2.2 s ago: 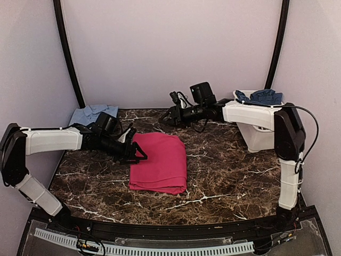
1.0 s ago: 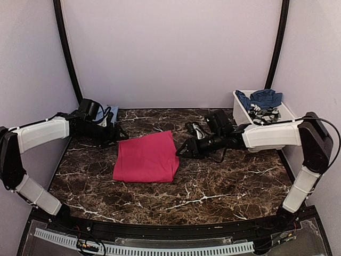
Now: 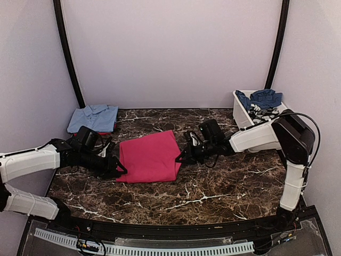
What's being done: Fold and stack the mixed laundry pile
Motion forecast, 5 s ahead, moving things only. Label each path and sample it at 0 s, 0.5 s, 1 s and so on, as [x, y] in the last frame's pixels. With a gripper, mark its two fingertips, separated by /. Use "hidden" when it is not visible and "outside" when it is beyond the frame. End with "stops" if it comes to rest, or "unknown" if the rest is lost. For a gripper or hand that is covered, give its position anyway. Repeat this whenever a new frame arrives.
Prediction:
folded red shirt: [149, 159] [157, 159] [159, 157] stops
robot's left gripper: [121, 174]/[126, 172] [131, 186]/[136, 184] [135, 181]/[140, 180] [139, 177]/[140, 177] [133, 171]/[134, 171] [133, 177]/[133, 177] [125, 172]/[134, 170] [150, 157]/[159, 152] [133, 158]/[143, 149] [106, 152]/[117, 138] [106, 161]/[117, 147]
robot's right gripper: [176, 161]/[177, 161] [184, 161]/[184, 161] [185, 161]/[185, 161] [186, 160]/[187, 160] [189, 158]/[189, 158] [189, 156]/[190, 156] [193, 152]/[203, 154] [172, 128]/[180, 133] [174, 138]/[182, 141] [140, 155]/[148, 148] [134, 181]/[141, 168]

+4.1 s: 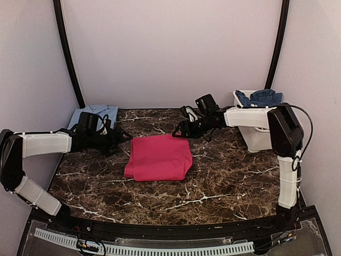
folded red shirt: [160, 158] [160, 157] [159, 157] [159, 156] [157, 153] [157, 153] [157, 153] [146, 136] [128, 118] [112, 110] [105, 109]
robot's left gripper: [120, 150]/[132, 138] [105, 156]/[117, 142] [108, 165]/[119, 150] [118, 169]/[127, 154] [130, 164]/[136, 147] [136, 161]/[138, 152] [138, 156]/[139, 154] [130, 118]/[131, 117] [118, 103]/[119, 102] [108, 95]/[109, 94] [93, 98]/[94, 97]
robot's right gripper: [172, 136]/[181, 137] [136, 168]/[143, 159] [136, 179]/[141, 170] [138, 171]/[140, 168] [132, 159]/[133, 156] [133, 160]/[134, 157] [132, 165]/[138, 153] [145, 141]/[161, 123] [159, 150]/[175, 132] [159, 148]/[175, 131] [156, 150]/[172, 133]

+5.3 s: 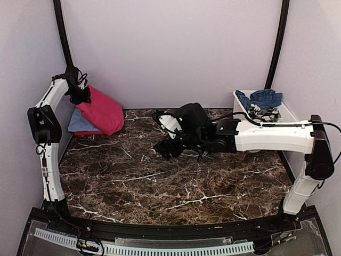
folded red shirt: [102, 111] [97, 115] [94, 117] stops
dark blue t-shirt: [261, 99] [261, 99] [261, 99] [261, 99] [260, 99] [260, 100] [257, 94] [237, 73] [188, 101] [169, 186] [167, 206]
robot's left gripper: [89, 102]/[90, 102] [68, 106]/[80, 105] [61, 90]/[77, 85] [89, 94]/[106, 89] [102, 102]/[118, 97] [98, 97]/[114, 93] [95, 97]/[111, 92] [91, 94]/[107, 87] [91, 93]/[106, 86] [93, 103]/[108, 97] [128, 152]/[143, 157]
robot's right gripper: [154, 148]/[170, 131] [154, 149]/[170, 132] [159, 140]/[177, 126] [218, 90]/[237, 89] [242, 91]/[257, 94] [240, 96]/[248, 98] [246, 84]/[247, 84] [233, 33]/[234, 33] [207, 8]/[208, 8] [214, 108]/[225, 108] [206, 125]/[220, 123]

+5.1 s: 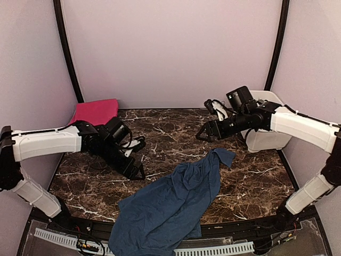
dark blue t-shirt: [167, 206] [165, 203] [159, 191] [155, 183] [154, 183] [155, 170] [166, 147] [173, 165] [174, 167] stops
robot's left gripper: [130, 171]/[144, 178] [135, 194]/[144, 200] [137, 151]/[138, 151] [135, 157]/[137, 158] [133, 156]/[135, 156] [125, 136]/[125, 136] [136, 164]/[139, 167] [119, 138]/[132, 142] [138, 150]/[146, 153] [145, 155]/[153, 159] [154, 157]/[156, 159]
robot's right gripper: [196, 137]/[209, 134] [191, 154]/[202, 150] [189, 159]/[197, 155] [159, 172]/[170, 162] [175, 171]/[180, 166] [197, 132]/[197, 131] [234, 114]/[234, 114] [235, 132]/[235, 132] [237, 136]/[237, 136] stops

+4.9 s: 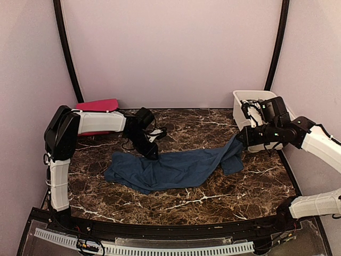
dark blue t-shirt: [174, 167] [174, 167] [174, 167] [175, 164] [177, 145] [171, 136] [174, 113] [161, 61] [150, 118] [155, 137] [160, 145]
robot's left gripper: [153, 157]/[157, 159] [153, 154]/[156, 156] [154, 154]/[156, 156] [142, 137]/[142, 137] [99, 70]/[99, 70] [72, 42]/[72, 42] [102, 46]/[102, 46] [60, 10]/[60, 10] [76, 111]/[76, 111] [77, 148]/[77, 148] [71, 171]/[71, 171]
robot's right gripper: [237, 137]/[237, 137] [237, 137]/[237, 137] [237, 138]/[238, 138] [238, 136]/[239, 136] [250, 86]/[251, 86] [262, 68]/[263, 68] [237, 54]/[237, 54] [248, 15]/[249, 15] [225, 122]/[225, 122] [233, 146]/[233, 146] [241, 160]/[241, 160]

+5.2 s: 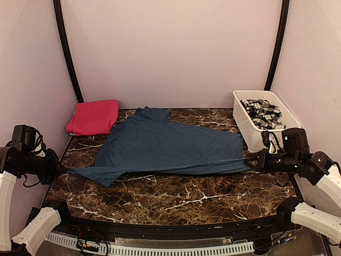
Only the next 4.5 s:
dark blue t-shirt: [161, 148] [164, 151] [167, 152] [168, 151] [170, 150] [173, 149] [173, 150] [171, 151] [166, 153] [164, 153]
robot's left gripper: [67, 169]/[67, 169] [79, 153]/[79, 153] [105, 132]/[105, 132] [120, 132]/[120, 132] [115, 126]/[126, 123] [98, 145]/[111, 140] [106, 155]/[116, 152] [113, 164]/[121, 162] [97, 173]/[106, 169] [102, 140]/[110, 136]
robot's right gripper: [245, 162]/[246, 162] [244, 171]/[244, 171] [241, 166]/[242, 167] [242, 162]/[242, 162] [238, 161]/[246, 164] [239, 156]/[256, 164] [247, 153]/[264, 162] [246, 155]/[263, 164] [245, 156]/[260, 163] [227, 149]/[238, 151]

